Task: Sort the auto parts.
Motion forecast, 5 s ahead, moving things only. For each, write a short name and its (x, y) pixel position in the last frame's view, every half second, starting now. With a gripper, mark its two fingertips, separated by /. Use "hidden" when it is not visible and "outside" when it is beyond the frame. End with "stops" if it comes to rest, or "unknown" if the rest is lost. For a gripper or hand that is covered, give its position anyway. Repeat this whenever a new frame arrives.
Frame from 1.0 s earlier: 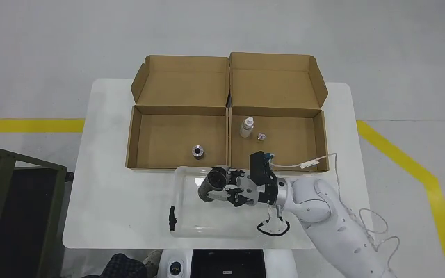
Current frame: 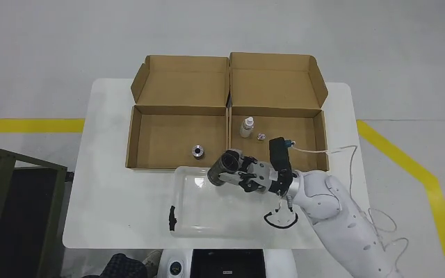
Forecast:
dark metal cylinder: (224, 167) (213, 151) (211, 132) (210, 127) (208, 126) (208, 129) stops
robot's right gripper: (219, 176)/(223, 156) (205, 157)/(213, 139) (201, 136)/(212, 121) (201, 126)/(213, 113) (199, 128)/(211, 115) (199, 132)/(211, 119) (193, 134)/(211, 113) (198, 155)/(221, 119) (240, 169)/(277, 132) (288, 177)/(332, 152) (299, 179)/(344, 155)

